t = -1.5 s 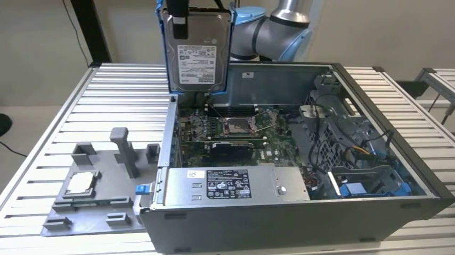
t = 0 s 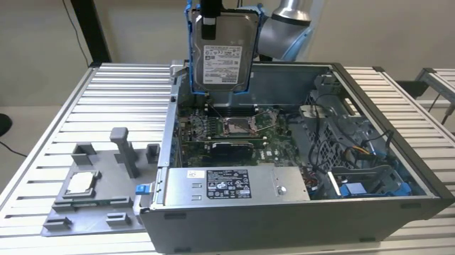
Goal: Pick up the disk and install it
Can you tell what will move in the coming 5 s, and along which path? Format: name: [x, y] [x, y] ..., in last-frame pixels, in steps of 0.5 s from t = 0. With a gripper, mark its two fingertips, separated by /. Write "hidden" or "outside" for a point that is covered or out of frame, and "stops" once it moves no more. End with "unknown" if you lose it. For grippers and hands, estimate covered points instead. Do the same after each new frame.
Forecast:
hard disk in blue caddy: [223, 51] [231, 51] [238, 51] [243, 51] [248, 51] [252, 51] [257, 51] [263, 51] [267, 51] [272, 52] [276, 52]
gripper: [209, 34]/[209, 34] [217, 34]/[217, 34] [223, 34]/[223, 34] [229, 34]/[229, 34] [234, 35]/[234, 35] [239, 35]/[239, 35] [244, 35]/[244, 35] [249, 35]/[249, 35] [253, 35]/[253, 35] [258, 35]/[258, 35] [262, 35]/[262, 35]

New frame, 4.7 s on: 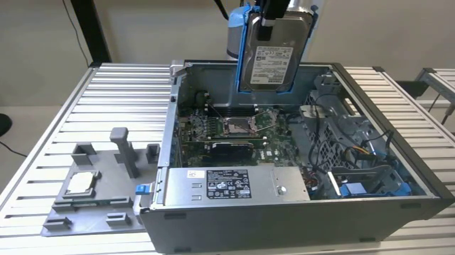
hard disk in blue caddy: [274, 52] [277, 52] [281, 52] [284, 52] [285, 52] [286, 52] [287, 53] [289, 55] [292, 57] [297, 61] [302, 64]
gripper: [260, 35]/[260, 35] [264, 35]/[264, 35] [269, 35]/[269, 35] [272, 35]/[272, 35] [273, 35]/[273, 35] [273, 36]/[273, 36] [274, 37]/[274, 37] [276, 38]/[276, 38] [279, 40]/[279, 40] [285, 44]/[285, 44] [290, 47]/[290, 47]

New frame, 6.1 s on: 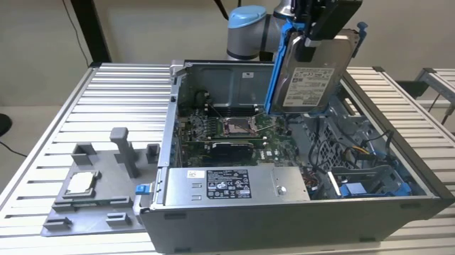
hard disk in blue caddy: [311, 72] [315, 76] [318, 80] [321, 84] [325, 88] [331, 93] [336, 96] [342, 100] [350, 103] [357, 107] [365, 110]
gripper: [298, 54]/[298, 54] [302, 58]/[302, 58] [305, 62]/[305, 62] [308, 66]/[308, 66] [312, 70]/[312, 70] [317, 75]/[317, 75] [322, 78]/[322, 78] [327, 81]/[327, 81] [333, 83]/[333, 83] [339, 86]/[339, 86] [349, 89]/[349, 89]

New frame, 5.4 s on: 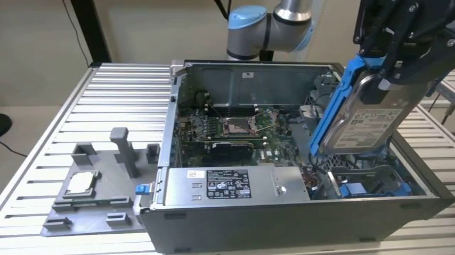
hard disk in blue caddy: [371, 113] [383, 118] [396, 123] [408, 128] [407, 130] [405, 135] [403, 140] [400, 144] [397, 145] [395, 146] [392, 148]
gripper: [360, 92]/[360, 92] [377, 97]/[377, 97] [394, 103]/[394, 103] [403, 108]/[403, 108] [403, 109]/[403, 109] [401, 114]/[401, 114] [398, 119]/[398, 119] [395, 124]/[395, 124] [393, 125]/[393, 125] [389, 126]/[389, 126] [387, 128]/[387, 128]

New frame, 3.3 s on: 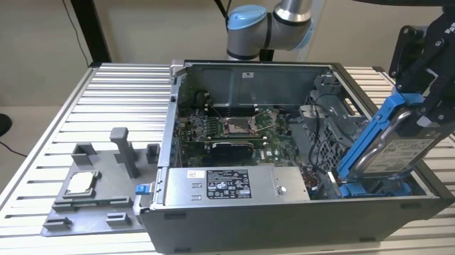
hard disk in blue caddy: [401, 143] [398, 144] [396, 146] [393, 147] [390, 149] stops
gripper: [395, 122]/[395, 122] [394, 125]/[394, 125] [390, 126]/[390, 126] [388, 127]/[388, 127] [385, 130]/[385, 130] [384, 134]/[384, 134] [381, 138]/[381, 138] [379, 142]/[379, 142] [379, 143]/[379, 143] [380, 140]/[380, 140] [381, 138]/[381, 138]

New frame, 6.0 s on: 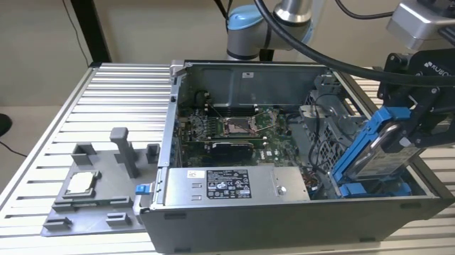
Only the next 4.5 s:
hard disk in blue caddy: [389, 150] [388, 152] [387, 154] [385, 156] [381, 161] [366, 177] [354, 190] stops
gripper: [382, 139]/[382, 139] [381, 140]/[381, 140] [381, 143]/[381, 143] [379, 146]/[379, 146] [379, 146]/[379, 146] [375, 136]/[389, 154] [369, 119]/[403, 167] stops

